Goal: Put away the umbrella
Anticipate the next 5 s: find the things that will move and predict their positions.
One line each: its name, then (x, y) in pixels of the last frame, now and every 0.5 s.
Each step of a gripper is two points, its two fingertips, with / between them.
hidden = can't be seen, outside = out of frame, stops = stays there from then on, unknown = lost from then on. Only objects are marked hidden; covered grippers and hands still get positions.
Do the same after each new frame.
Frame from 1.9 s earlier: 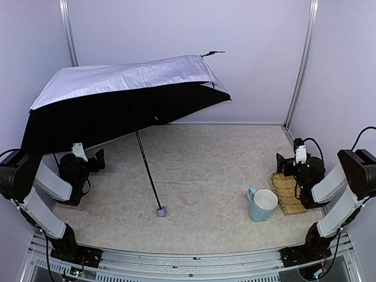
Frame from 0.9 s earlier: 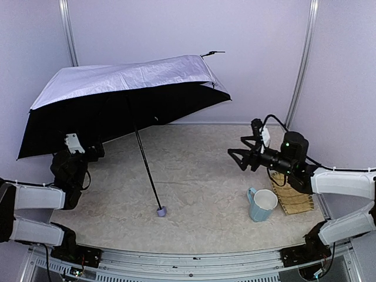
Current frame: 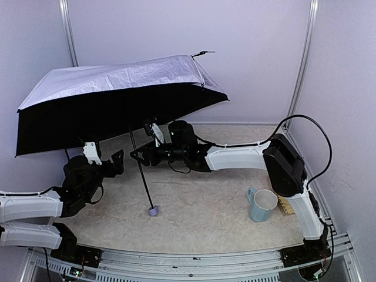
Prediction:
lavender umbrella with black lining: (112, 107) (113, 106) (131, 88) (145, 95) (160, 103) (172, 95) (173, 68) (170, 60) (173, 60) (175, 60) (177, 61)
robot's left gripper: (101, 151)/(122, 151) (101, 153)/(121, 152) (125, 153)/(140, 159) (161, 159)/(165, 167) (165, 167)/(166, 167) (170, 170)/(171, 170) (173, 169)/(173, 170) (175, 169)/(176, 170) (179, 171)/(180, 172) (180, 170)/(181, 170) (181, 169)/(182, 169)
robot's right gripper: (132, 154)/(139, 150) (131, 150)/(134, 149) (146, 141)/(147, 141) (150, 117)/(151, 117) (156, 107)/(160, 103) (165, 59)/(171, 59) (170, 50)/(174, 53) (177, 49)/(179, 52) (187, 50)/(189, 53) (186, 49)/(188, 52) (185, 45)/(186, 46)

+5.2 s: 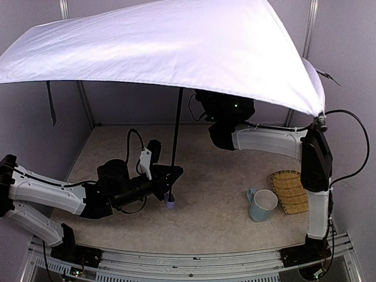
lavender umbrella with black lining: (177, 61) (177, 60) (177, 67) (176, 67) (166, 62) (176, 66) (179, 75) (182, 86) (184, 101) (185, 99) (187, 101)
robot's left gripper: (181, 169)/(182, 169) (181, 169)/(182, 170) (181, 170)/(182, 170) (181, 167)/(182, 168) (180, 156)/(181, 156) (178, 159)/(179, 159) (180, 159)/(185, 163) (179, 158)/(189, 168) (184, 163)/(185, 164) (185, 166)/(185, 167) (183, 167)/(184, 168)
robot's right gripper: (186, 46)/(186, 47) (187, 47)/(188, 48) (188, 48)/(189, 48) (188, 49)/(189, 50) (183, 57)/(192, 58) (181, 65)/(192, 65) (189, 61)/(191, 61) (179, 65)/(180, 65) (177, 62)/(182, 63) (189, 50)/(194, 51) (184, 55)/(193, 56)

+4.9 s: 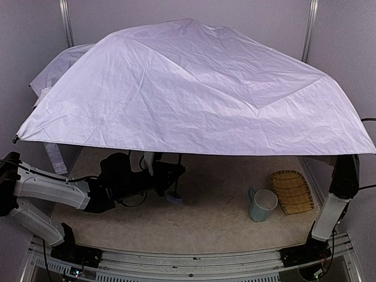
lavender umbrella with black lining: (187, 101) (188, 101) (189, 101) (189, 103) (190, 101) (188, 101) (188, 100) (187, 100) (181, 101) (170, 121) (168, 124)
robot's left gripper: (183, 167)/(184, 168) (183, 168)/(183, 168) (182, 167)/(182, 168) (182, 167)/(182, 168) (182, 166)/(182, 167) (181, 165)/(182, 166) (181, 165)/(182, 166) (181, 164)/(182, 165) (177, 162)/(177, 162) (167, 170)/(168, 170) (162, 173)/(163, 174)
robot's right gripper: (184, 54)/(193, 56) (187, 61)/(192, 62) (193, 58)/(201, 58) (192, 64)/(200, 64) (193, 64)/(201, 65) (196, 60)/(204, 61) (196, 59)/(203, 60) (197, 59)/(200, 59) (182, 59)/(185, 58) (162, 81)/(164, 80) (162, 93)/(165, 92)

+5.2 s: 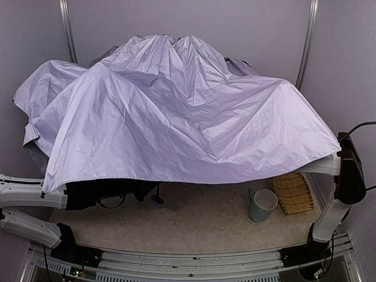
lavender umbrella with black lining: (170, 120) (153, 165) (162, 162) (199, 138) (248, 103) (256, 109) (228, 135) (198, 164) (177, 185) (173, 194) (169, 200)
robot's left gripper: (162, 174)/(163, 175) (157, 161)/(158, 162) (156, 154)/(157, 155) (172, 168)/(178, 179) (178, 206)/(177, 223) (160, 207)/(152, 234) (143, 139)/(155, 159) (154, 151)/(167, 172) (142, 177)/(155, 189) (142, 138)/(157, 159) (153, 148)/(164, 162)
robot's right gripper: (158, 96)/(161, 95) (150, 129)/(152, 127) (150, 148)/(152, 146) (191, 128)/(193, 127) (243, 75)/(245, 74) (242, 87)/(244, 84) (216, 109)/(216, 106) (187, 153)/(187, 150) (172, 186)/(172, 176) (171, 189)/(172, 178) (170, 192)/(172, 176)

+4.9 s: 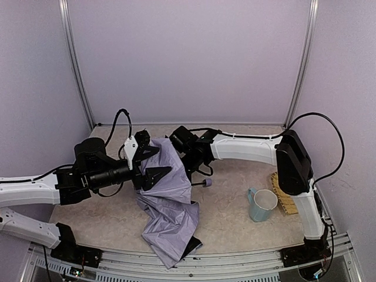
lavender umbrella with black lining: (169, 200) (168, 201) (167, 203) (167, 204) (167, 206) (175, 204) (183, 203) (179, 197) (171, 196) (169, 194) (169, 193)
robot's left gripper: (159, 149)/(170, 167) (153, 163)/(163, 172) (160, 174)/(168, 181) (161, 175)/(169, 182) (162, 164)/(171, 175) (145, 139)/(156, 159) (133, 133)/(147, 143) (144, 171)/(156, 175) (144, 164)/(156, 171) (144, 164)/(157, 172) (131, 164)/(144, 165)
robot's right gripper: (170, 190)/(171, 178) (185, 199)/(189, 178) (171, 205)/(172, 177) (161, 195)/(160, 186) (159, 178)/(159, 178) (173, 168)/(173, 168) (192, 156)/(192, 156) (177, 163)/(177, 163) (170, 156)/(172, 154) (174, 171)/(182, 167) (202, 166)/(218, 162)

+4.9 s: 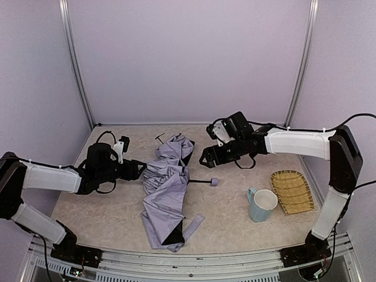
lavender umbrella with black lining: (169, 193) (169, 192) (172, 186) (171, 184) (171, 187) (171, 205) (171, 206) (168, 210) (165, 203) (155, 123) (173, 189)
robot's left gripper: (132, 163)/(145, 165) (140, 170)/(152, 172) (147, 166)/(159, 169) (148, 164)/(159, 166) (147, 165)/(157, 167) (148, 175)/(160, 180) (123, 162)/(141, 163) (122, 160)/(140, 162) (113, 153)/(132, 153) (94, 148)/(114, 144) (90, 149)/(110, 144)
robot's right gripper: (200, 162)/(216, 158) (206, 181)/(216, 179) (206, 170)/(212, 169) (205, 167)/(211, 167) (202, 173)/(212, 172) (189, 170)/(207, 157) (161, 188)/(170, 167) (165, 204)/(171, 187) (160, 194)/(162, 189) (157, 107)/(160, 102) (173, 183)/(175, 179)

